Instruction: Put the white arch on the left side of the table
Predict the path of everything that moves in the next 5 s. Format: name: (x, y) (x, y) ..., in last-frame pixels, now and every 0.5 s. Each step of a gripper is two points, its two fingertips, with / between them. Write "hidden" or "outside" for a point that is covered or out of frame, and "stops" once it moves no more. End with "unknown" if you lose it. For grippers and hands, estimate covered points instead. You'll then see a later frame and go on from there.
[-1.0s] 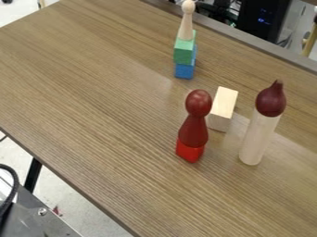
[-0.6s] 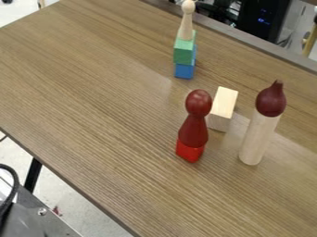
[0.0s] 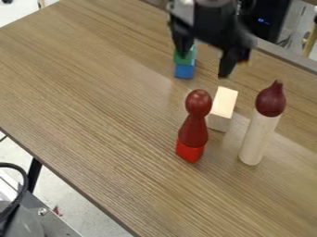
white wooden arch block: (222, 109) (222, 109) (222, 109) (222, 108) (224, 107) (225, 106) (225, 105) (224, 101) (222, 93) (212, 74) (191, 49)
robot gripper: (182, 56)/(222, 77) (184, 83)/(221, 103) (187, 95)/(222, 115) (191, 97)/(225, 116) (195, 98)/(231, 115) (201, 99)/(237, 115) (205, 100)/(239, 115) (206, 101)/(236, 114) (205, 96)/(234, 109) (195, 80)/(228, 90) (173, 58)/(209, 65)

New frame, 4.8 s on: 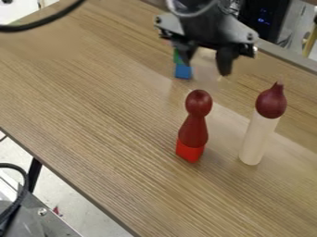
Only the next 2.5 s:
white wooden arch block: (206, 58) (168, 36) (125, 46) (97, 66) (94, 80) (95, 86)
robot gripper: (188, 65)/(224, 75) (150, 48)/(186, 50) (108, 60)/(141, 62) (82, 77)/(111, 81) (79, 86)/(107, 91) (80, 86)/(114, 90)

